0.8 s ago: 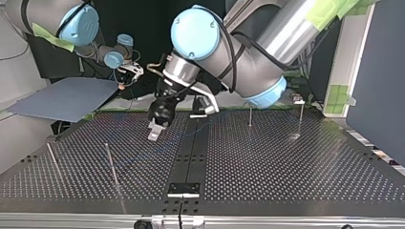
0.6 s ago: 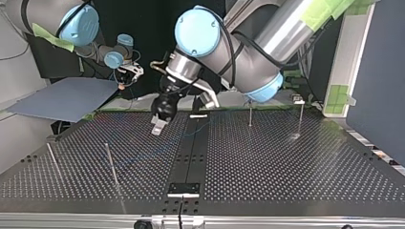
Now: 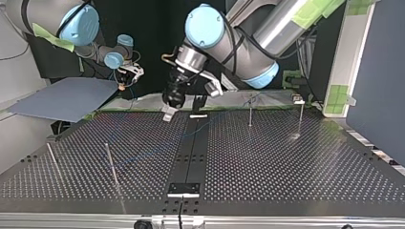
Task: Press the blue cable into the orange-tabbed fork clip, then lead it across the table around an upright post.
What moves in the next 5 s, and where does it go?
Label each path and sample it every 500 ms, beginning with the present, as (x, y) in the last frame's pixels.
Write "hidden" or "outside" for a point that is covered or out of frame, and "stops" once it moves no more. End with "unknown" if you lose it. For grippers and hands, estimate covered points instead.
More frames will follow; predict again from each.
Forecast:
robot's left gripper: (167, 115) (174, 104) (183, 92) (191, 81) (206, 75) (219, 62) stops

